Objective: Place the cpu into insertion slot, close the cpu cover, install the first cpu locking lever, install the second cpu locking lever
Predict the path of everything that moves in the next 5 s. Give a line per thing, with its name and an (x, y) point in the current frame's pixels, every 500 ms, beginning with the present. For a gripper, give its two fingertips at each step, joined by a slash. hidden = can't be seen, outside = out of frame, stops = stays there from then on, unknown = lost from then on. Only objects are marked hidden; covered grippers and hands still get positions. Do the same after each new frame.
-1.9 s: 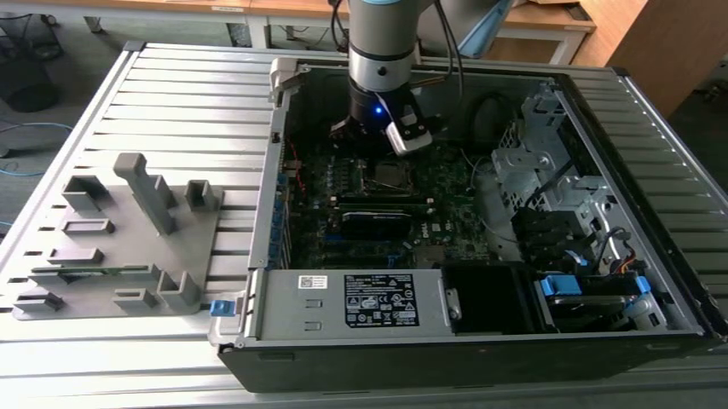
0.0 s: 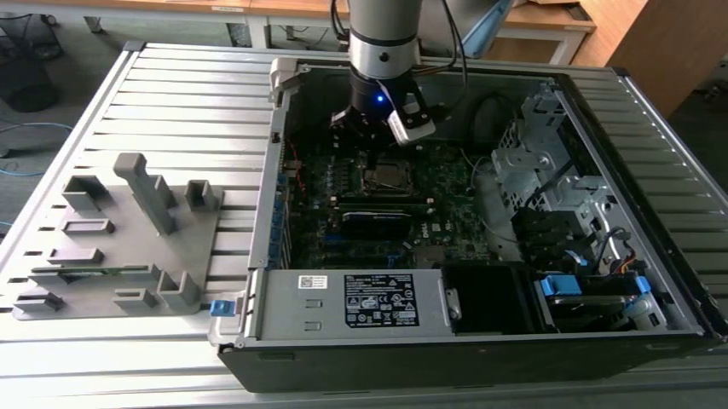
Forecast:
gripper: (372, 177)/(372, 177) (373, 177)/(372, 177) (376, 177)/(375, 177) (379, 177)/(378, 177) (384, 177)/(383, 177) stops

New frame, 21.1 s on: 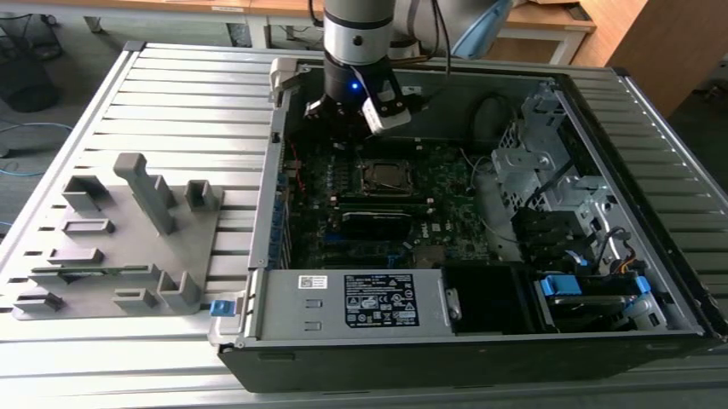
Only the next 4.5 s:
gripper: (352, 172)/(351, 172) (349, 172)/(348, 172) (346, 171)/(345, 171) (343, 168)/(343, 168) (342, 165)/(342, 165) (343, 162)/(342, 162) stops

